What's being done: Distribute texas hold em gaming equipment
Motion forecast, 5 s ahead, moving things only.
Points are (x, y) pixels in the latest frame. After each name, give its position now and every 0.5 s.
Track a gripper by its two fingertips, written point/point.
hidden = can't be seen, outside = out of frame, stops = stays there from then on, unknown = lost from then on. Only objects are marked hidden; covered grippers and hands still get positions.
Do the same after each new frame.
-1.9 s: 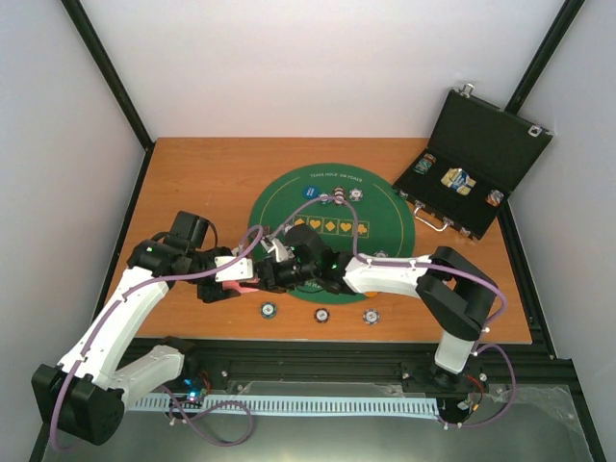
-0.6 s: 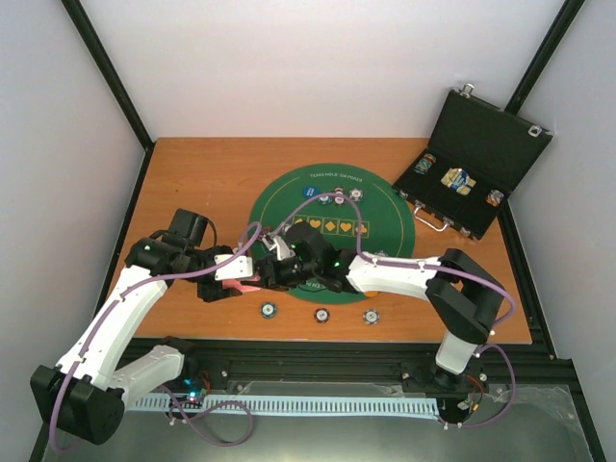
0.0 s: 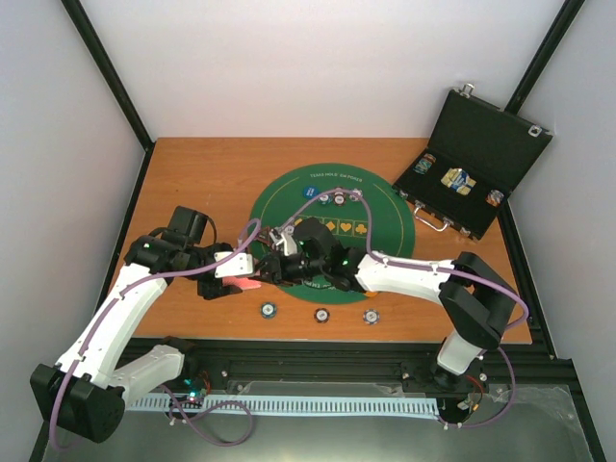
robot's left gripper: (239, 264)/(241, 291) (239, 261)/(241, 292) (244, 262)/(246, 295) (246, 270)/(247, 299) (247, 269)/(248, 308) (248, 269)/(249, 300) (246, 271)/(246, 309) (247, 273)/(247, 301) (245, 272)/(246, 299) (246, 275)/(247, 302) (244, 278)/(244, 305)
robot's right gripper: (248, 276)/(255, 277) (246, 277)/(248, 278) (246, 278)/(249, 280) (249, 283)/(252, 284) (249, 282)/(251, 283) (252, 285)/(254, 286) (250, 283)/(252, 284) (250, 283)/(252, 284) (250, 283)/(252, 283) (250, 285)/(254, 286) (240, 285)/(250, 288)

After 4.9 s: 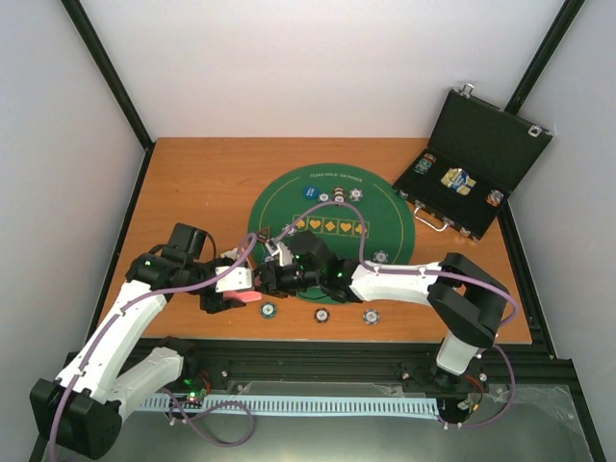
red-backed playing card: (244, 291) (244, 293) (245, 293) (252, 288) (265, 275) (261, 241) (256, 214) stops
robot's right gripper: (241, 285)/(251, 288) (239, 286)/(250, 289) (249, 285)/(259, 287) (258, 284)/(262, 285) (271, 272)/(271, 272) (281, 220)/(282, 220) (257, 210)/(257, 210) (262, 209)/(276, 214) (271, 197)/(289, 202) (272, 260)/(289, 263) (249, 286)/(263, 287)

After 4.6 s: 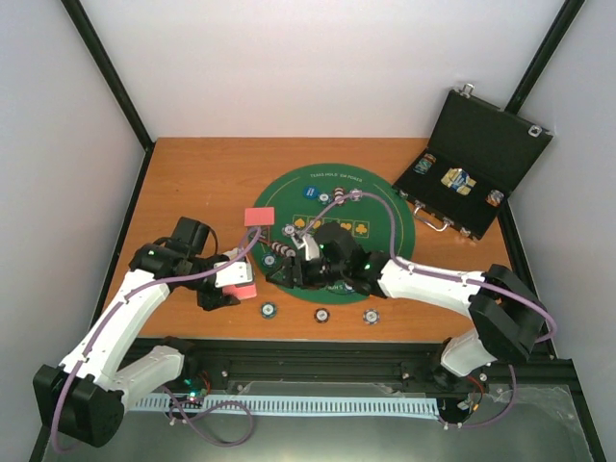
red-backed playing card: (240, 288) (240, 287) (240, 287) (243, 286) (249, 284) (257, 278) (298, 227) (326, 169) (326, 173) (326, 177) (325, 179)
robot's right gripper: (267, 277)/(283, 279) (247, 286)/(261, 288) (234, 285)/(247, 288) (239, 283)/(249, 286) (249, 282)/(256, 283) (263, 279)/(264, 279) (308, 223)/(308, 224) (329, 168)/(329, 168) (326, 173)/(326, 173) (329, 173)/(345, 182) (332, 163)/(352, 173)

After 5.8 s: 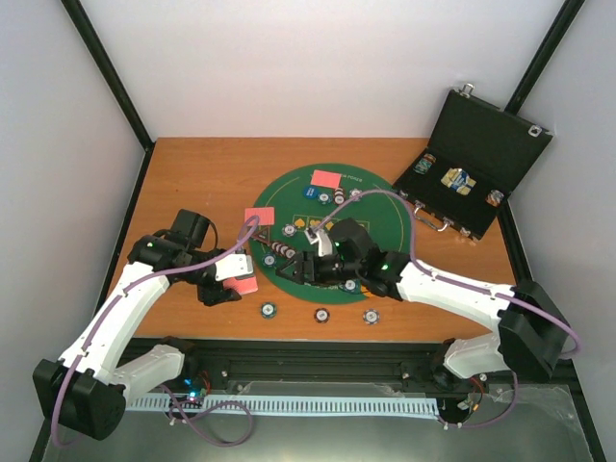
red-backed playing card: (241, 283) (240, 284) (239, 285) (238, 285) (244, 283) (250, 281) (268, 274) (330, 312) (351, 330) stops
robot's right gripper: (276, 272)/(292, 275) (257, 282)/(270, 284) (242, 283)/(256, 285) (230, 287)/(242, 290) (242, 286)/(251, 289) (251, 284)/(257, 286) (267, 280)/(269, 281) (331, 266)/(333, 267) (341, 275)/(349, 278) (302, 275)/(317, 277) (253, 281)/(266, 283)

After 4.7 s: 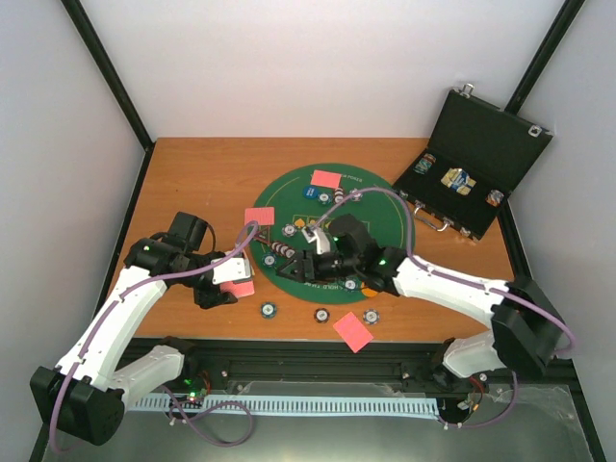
red-backed playing card: (237, 286) (237, 286) (237, 286) (244, 283) (256, 277) (264, 257) (258, 219) (261, 214) stops
robot's right gripper: (276, 272)/(290, 274) (242, 285)/(255, 287) (228, 285)/(240, 288) (239, 283)/(248, 286) (250, 281)/(252, 281) (279, 261)/(280, 261) (258, 217)/(258, 217) (257, 210)/(266, 213) (269, 207)/(285, 210) (281, 220)/(298, 224) (250, 273)/(265, 274)

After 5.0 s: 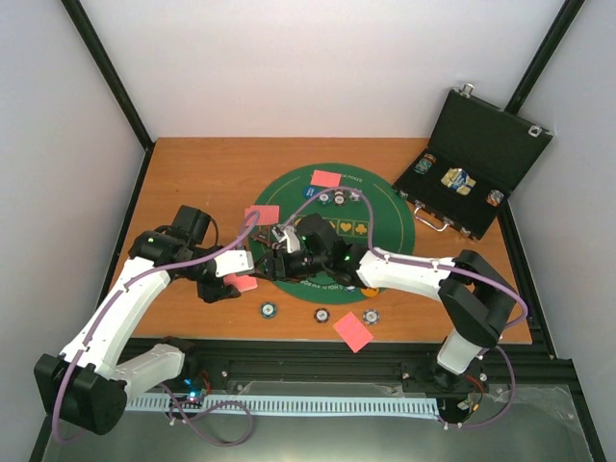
red-backed playing card: (240, 280) (240, 280) (242, 279) (249, 276) (268, 270) (316, 194) (329, 174) stops
robot's right gripper: (248, 272)/(264, 274) (236, 279)/(250, 281) (226, 281)/(239, 284) (244, 277)/(251, 279) (264, 273)/(265, 273) (315, 197)/(315, 197) (326, 175)/(326, 175) (327, 176)/(340, 183) (339, 161)/(360, 170) (299, 237)/(321, 243) (265, 279)/(283, 282)

